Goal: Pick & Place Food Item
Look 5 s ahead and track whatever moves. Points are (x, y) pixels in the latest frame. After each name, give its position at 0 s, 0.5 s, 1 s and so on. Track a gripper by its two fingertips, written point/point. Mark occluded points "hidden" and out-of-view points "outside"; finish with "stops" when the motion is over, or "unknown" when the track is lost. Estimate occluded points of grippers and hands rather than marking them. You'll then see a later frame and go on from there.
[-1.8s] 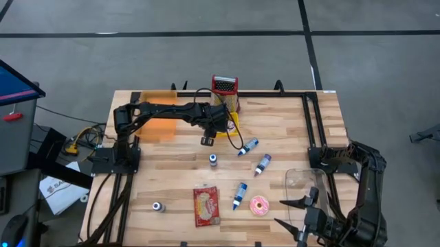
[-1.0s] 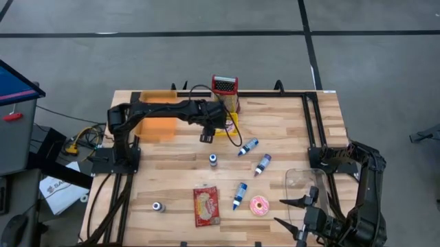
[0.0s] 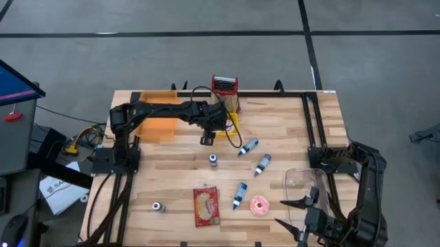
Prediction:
robot's left gripper: (216, 125)/(215, 134) (217, 121)/(215, 129) (217, 115)/(216, 124) (210, 137)/(210, 148) (197, 151)/(199, 164) (189, 156)/(192, 169) stops
robot's right gripper: (275, 219)/(280, 203) (277, 222)/(281, 205) (277, 221)/(281, 205) (268, 232)/(270, 216) (263, 208)/(267, 195) (261, 204)/(265, 192) (258, 207)/(259, 195) (264, 200)/(264, 189) (259, 206)/(259, 194) stops

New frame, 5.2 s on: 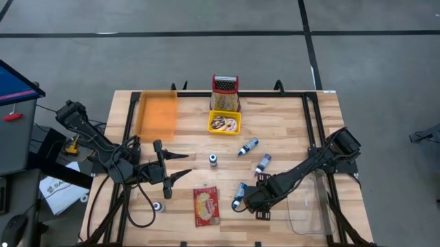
robot's right gripper: (258, 206)/(259, 194) (259, 206)/(259, 194) (258, 206)/(259, 194) (258, 202)/(259, 195) (255, 197)/(256, 190) (257, 202)/(259, 192) (257, 202)/(258, 192) (257, 203)/(259, 192) (258, 203)/(259, 194) (258, 201)/(259, 196) (255, 199)/(256, 194)

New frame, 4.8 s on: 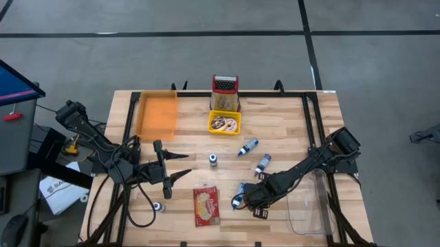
pink sprinkled donut: hidden hidden (232, 139) (229, 119) stops
robot's right gripper: (257, 201)/(258, 196) (247, 183)/(247, 178) (232, 137)/(233, 133) (229, 114)/(232, 111) (231, 118)/(233, 115) (232, 119)/(234, 116) (230, 120)/(233, 117) (229, 119)/(232, 116) (229, 122)/(234, 115) (237, 125)/(242, 117) (250, 160)/(253, 151)

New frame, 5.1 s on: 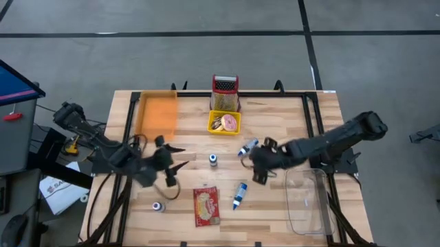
robot's left gripper: (186, 151)/(189, 162) (202, 158)/(204, 169) (211, 149)/(213, 160) (212, 152)/(213, 163) (207, 153)/(209, 164) (200, 150)/(202, 161) (194, 152)/(196, 164) stops
robot's right gripper: (251, 167)/(254, 157) (252, 181)/(255, 170) (253, 184)/(255, 172) (253, 185)/(256, 174) (253, 186)/(255, 174) (231, 168)/(234, 157) (217, 158)/(219, 148) (213, 161)/(215, 151) (212, 163)/(213, 153) stops

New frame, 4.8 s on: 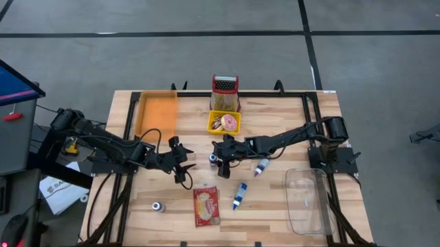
small blue-capped bottle: (213, 160) (211, 161) (211, 165) (228, 177) (255, 186) (273, 183) (291, 180) stops
robot's right gripper: (211, 162)/(213, 154) (211, 161)/(212, 157) (208, 165)/(209, 160) (224, 180)/(224, 175) (267, 186)/(269, 181) (291, 183)/(295, 180) (295, 179)/(299, 177) (291, 178)/(296, 175) (289, 177)/(298, 171) (270, 202)/(273, 190) (256, 211)/(251, 201)

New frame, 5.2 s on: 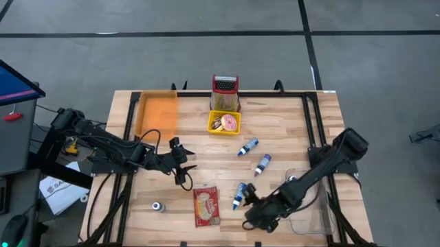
blue food coloring bottle: (239, 196) (239, 196) (239, 196) (239, 195) (240, 193) (240, 191) (258, 189) (274, 205) (292, 211) (303, 204) (305, 199)
robot's right gripper: (250, 216)/(245, 206) (238, 218)/(233, 212) (236, 217)/(231, 211) (237, 214)/(232, 209) (236, 206)/(233, 203) (231, 201)/(230, 200) (243, 197)/(243, 197) (263, 210)/(263, 210) (279, 214)/(279, 214) (282, 207)/(282, 203) (266, 191)/(266, 184)

